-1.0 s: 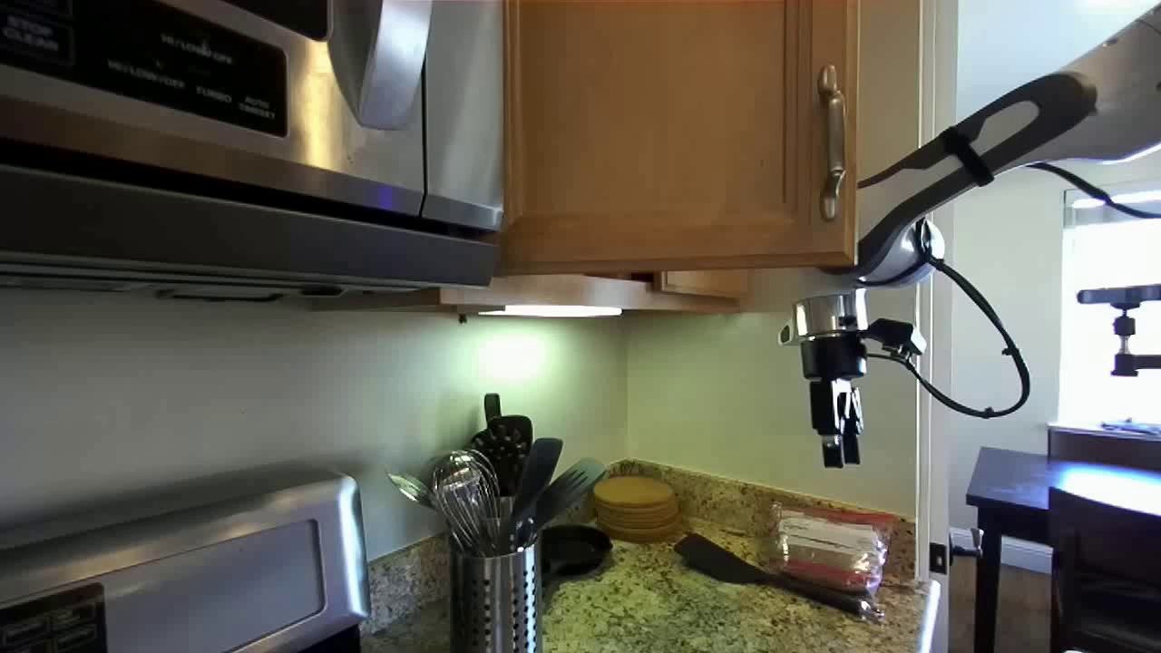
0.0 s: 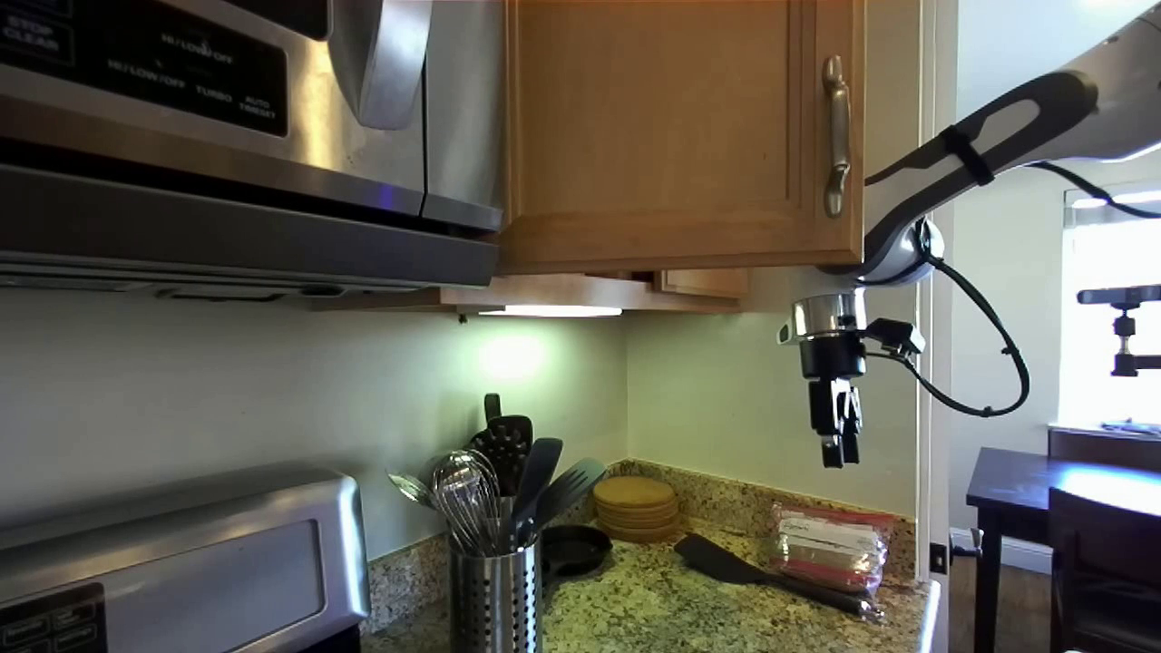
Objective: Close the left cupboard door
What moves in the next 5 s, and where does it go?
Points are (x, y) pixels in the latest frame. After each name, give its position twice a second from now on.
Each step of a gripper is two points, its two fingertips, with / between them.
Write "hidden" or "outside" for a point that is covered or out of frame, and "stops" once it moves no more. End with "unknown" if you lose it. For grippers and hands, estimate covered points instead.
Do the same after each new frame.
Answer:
gripper: (850, 461)/(835, 466) (854, 439)/(837, 442) (862, 417)/(847, 420) (865, 417)/(850, 421) (864, 417)/(850, 420) (856, 388)/(846, 392) (865, 355)/(869, 355) (853, 314)/(865, 311) (844, 284)/(864, 276) (843, 253)/(876, 236) (849, 207)/(897, 180)

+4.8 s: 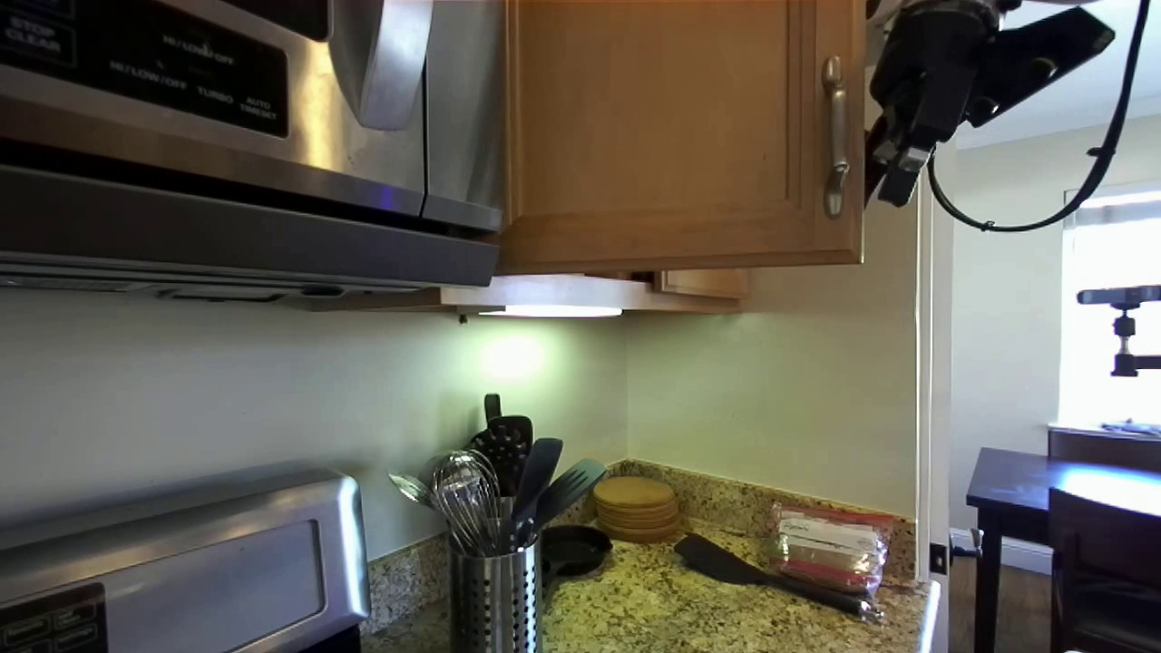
wooden cupboard door with metal handle: (682, 132) (682, 132) (680, 132) (665, 135) (648, 138) (620, 139) (609, 140) (603, 140) (596, 140) (590, 139) (585, 138)
gripper: (844, 225)/(886, 203) (847, 190)/(900, 154) (815, 201)/(852, 167) (806, 206)/(827, 186) (783, 212)/(785, 210) (746, 221)/(733, 231) (735, 251)/(722, 267) (782, 272)/(776, 290) (790, 277)/(784, 279) (788, 294)/(777, 292) (802, 353)/(789, 359)

